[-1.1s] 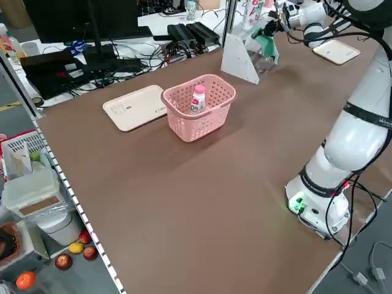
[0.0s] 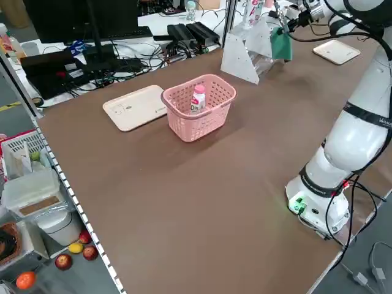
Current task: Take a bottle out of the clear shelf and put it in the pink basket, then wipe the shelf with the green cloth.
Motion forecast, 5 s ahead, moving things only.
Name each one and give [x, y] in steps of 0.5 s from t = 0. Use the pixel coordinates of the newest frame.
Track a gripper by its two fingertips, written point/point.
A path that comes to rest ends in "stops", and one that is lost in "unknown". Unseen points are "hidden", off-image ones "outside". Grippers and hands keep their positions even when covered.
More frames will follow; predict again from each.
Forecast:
green cloth: [281, 44] [296, 35] [303, 30] [318, 22] [336, 13] [344, 27] [348, 39] [348, 41] [348, 44] stops
robot gripper: [279, 32]/[277, 30] [293, 23]/[292, 21] [302, 20]/[301, 17] [319, 11]/[317, 9] [336, 2]/[334, 1] [348, 16]/[345, 14] [352, 28]/[350, 26] [353, 31]/[350, 30] [353, 35]/[351, 33] [354, 37]/[351, 35] [354, 38]/[351, 36]

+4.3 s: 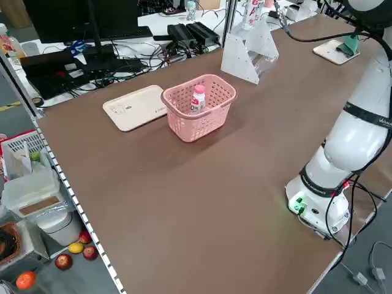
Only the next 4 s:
robot gripper: [353, 37]/[351, 35] [354, 38]/[351, 36] [354, 39]/[351, 36] [355, 39]/[351, 36] [356, 38]/[349, 34] [357, 36]/[348, 32] [358, 34]/[347, 29] [356, 29]/[345, 24] [355, 26]/[343, 20]

